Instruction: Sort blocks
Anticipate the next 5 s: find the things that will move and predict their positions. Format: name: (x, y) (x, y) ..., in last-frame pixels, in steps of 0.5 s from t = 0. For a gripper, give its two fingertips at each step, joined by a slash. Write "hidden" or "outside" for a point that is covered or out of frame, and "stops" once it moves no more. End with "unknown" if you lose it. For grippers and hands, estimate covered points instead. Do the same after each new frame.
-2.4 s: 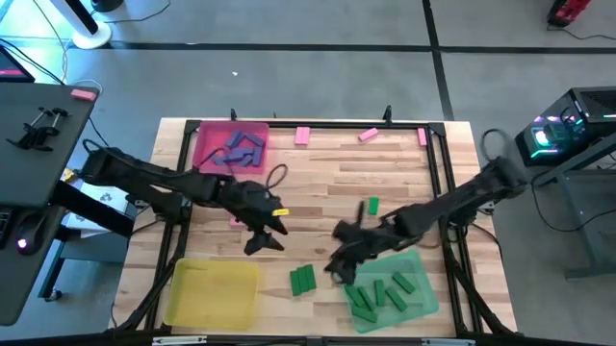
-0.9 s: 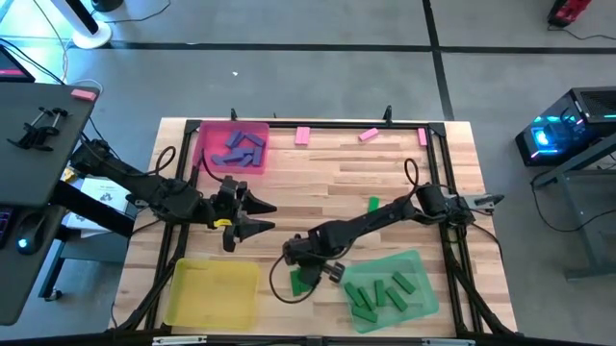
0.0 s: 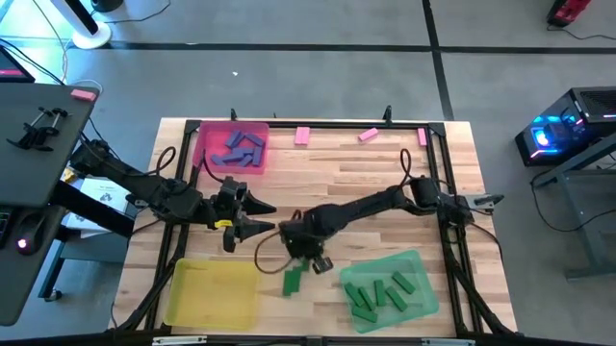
green block: (305, 261) hidden hidden hidden hidden hidden (319, 228) (319, 228) (320, 228) (336, 221) hidden
robot's left gripper: (276, 211)/(275, 225) (276, 216)/(273, 230) (276, 216)/(273, 231) (276, 216)/(273, 231) (274, 213)/(270, 229) (242, 195)/(233, 213) (249, 190)/(245, 208) (261, 192)/(260, 208) (262, 188)/(260, 203) (259, 167)/(260, 186) (270, 177)/(269, 197)
robot's right gripper: (309, 254)/(309, 254) (327, 229)/(327, 229) (341, 235)/(341, 235) (335, 236)/(335, 236) (325, 227)/(325, 227) (316, 210)/(316, 210) (315, 215)/(315, 208) (324, 226)/(320, 216) (324, 227)/(322, 222) (343, 221)/(343, 221) (381, 302)/(381, 301)

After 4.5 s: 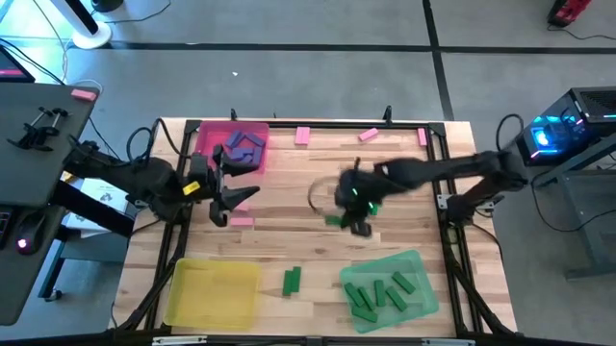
green block: (336, 221) hidden hidden (385, 293) (385, 293) (385, 293) (385, 293) hidden hidden hidden hidden
green block: (373, 206) (373, 206) (373, 206) (373, 206) (373, 206) (369, 211) (359, 226) hidden hidden (375, 291) (375, 291)
robot's left gripper: (259, 167)/(260, 186) (270, 177)/(269, 197) (288, 189)/(287, 205) (290, 183)/(287, 198) (290, 187)/(287, 202) (290, 191)/(287, 206) (291, 188)/(288, 204) (297, 188)/(296, 202) (309, 209)/(307, 220) (288, 260)/(285, 276) (288, 286)/(287, 289)
robot's right gripper: (343, 221)/(343, 221) (381, 302)/(381, 301) (384, 300)/(389, 290) (375, 228)/(387, 226) (370, 199)/(381, 200) (368, 208)/(378, 209) (356, 236)/(357, 236) (382, 306)/(384, 304) (381, 298)/(390, 288) (372, 298)/(378, 284) (371, 292)/(378, 278)

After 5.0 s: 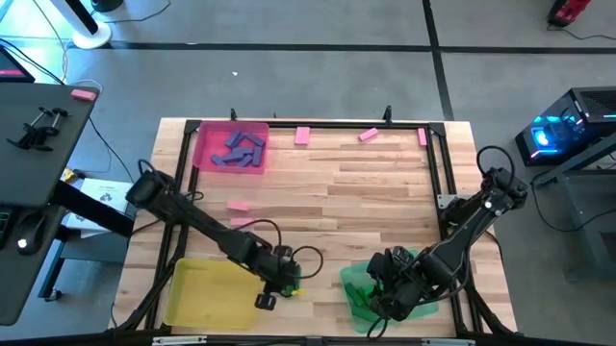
green block: (288, 283) (288, 283) (289, 281) (289, 280) (290, 280) hidden hidden hidden hidden (290, 226) (291, 227)
robot's left gripper: (288, 286)/(287, 289) (285, 283)/(285, 283) (285, 280)/(285, 280) (284, 257)/(284, 257) (291, 288)/(291, 288) (292, 282)/(292, 282) (299, 244)/(299, 244) (281, 238)/(281, 238) (273, 231)/(273, 234) (274, 221)/(280, 234) (273, 224)/(279, 236)
robot's right gripper: (371, 292)/(378, 278) (371, 290)/(377, 276) (365, 283)/(372, 270) (364, 281)/(372, 268) (363, 279)/(371, 265) (363, 279)/(371, 266) (362, 278)/(370, 265) (359, 274)/(367, 261) (358, 273)/(367, 260) (357, 271)/(366, 258) (354, 266)/(363, 254)

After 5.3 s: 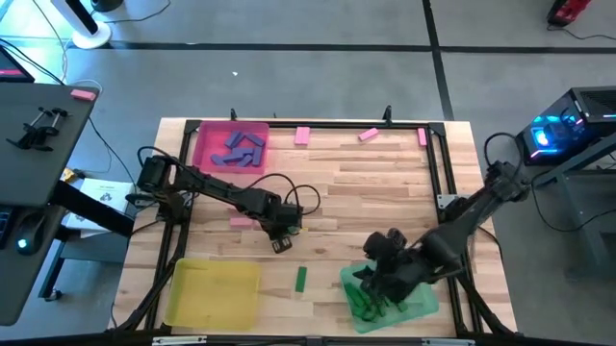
green block: (293, 229) (343, 240) (358, 251) (364, 261) (370, 272) stops
green block: (300, 279) (300, 279) hidden hidden hidden hidden hidden (344, 240) (359, 261) (371, 279) (371, 279)
robot's left gripper: (280, 230)/(281, 232) (343, 239)/(344, 242) (362, 274)/(361, 280) (344, 259)/(341, 275) (300, 269)/(311, 280) (298, 272)/(309, 282) (303, 273)/(304, 275) (354, 234)/(354, 237) (367, 275)/(368, 281) (341, 242)/(340, 255) (270, 152)/(271, 166)
robot's right gripper: (358, 270)/(365, 257) (368, 244)/(375, 232) (365, 245)/(373, 234) (365, 246)/(373, 234) (370, 245)/(378, 231) (371, 246)/(377, 231) (373, 248)/(379, 233) (375, 244)/(381, 229) (372, 239)/(378, 226) (361, 225)/(369, 214) (385, 170)/(387, 170)

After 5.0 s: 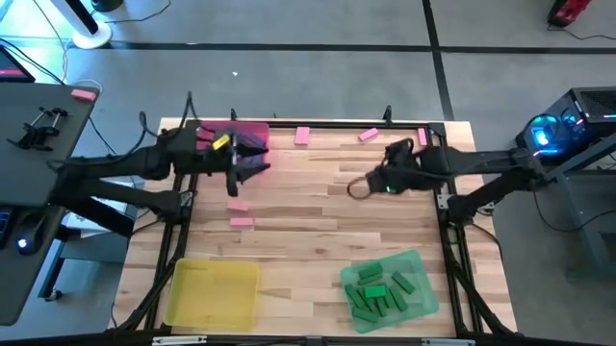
green block: (387, 295) (387, 295) (387, 295) (387, 295) (387, 294) (388, 290) (385, 284) (382, 279) stops
green block: (375, 291) (375, 291) (375, 291) (375, 291) (375, 290) (375, 287) (372, 281) (368, 276) (366, 275) stops
green block: (370, 271) (370, 271) (370, 271) (370, 271) (369, 270) (367, 267) (363, 262) (359, 260) stops
green block: (371, 279) (371, 279) (371, 279) (371, 279) (370, 278) (369, 275) (365, 270) (361, 267) stops
green plastic tray: (389, 290) (389, 290) (389, 290) (389, 290) (389, 289) (388, 285) (384, 279) (380, 274) stops
robot's left gripper: (270, 152)/(271, 166) (274, 119)/(275, 125) (299, 90)/(299, 96) (289, 81)/(285, 88) (282, 76)/(278, 84) (282, 75)/(277, 83) (282, 77)/(278, 83) (282, 77)/(278, 83) (283, 76)/(279, 82) (283, 76)/(280, 82) (285, 83)/(282, 89)
robot's right gripper: (385, 170)/(387, 170) (374, 146)/(374, 146) (395, 118)/(395, 118) (412, 121)/(412, 121) (424, 132)/(424, 132) (426, 137)/(426, 137) (423, 132)/(423, 132) (408, 125)/(408, 125) (419, 126)/(419, 126) stops

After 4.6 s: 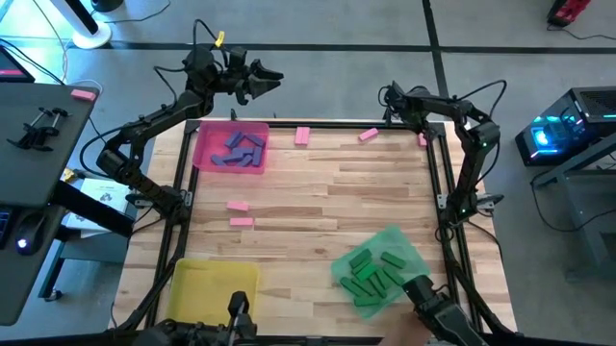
pink block: (422, 136) (422, 136) (422, 136) (415, 139) (409, 142) (400, 146) hidden hidden hidden hidden (332, 219)
robot's left gripper: (284, 77)/(280, 83) (285, 84)/(282, 90) (284, 83)/(282, 90) (285, 88)/(282, 94) (285, 87)/(282, 93) (285, 88)/(282, 93) (288, 92)/(285, 97) (311, 125)/(303, 130) (306, 184)/(288, 190) (253, 160)/(248, 173) (249, 200)/(244, 205)
robot's right gripper: (420, 129)/(420, 129) (418, 129)/(418, 129) (422, 133)/(422, 133) (425, 145)/(425, 145) (416, 145)/(416, 145) (399, 155)/(399, 155) (381, 173)/(381, 173) (358, 200)/(358, 200) (346, 226)/(346, 226) (342, 220)/(342, 220) (338, 221)/(338, 221)

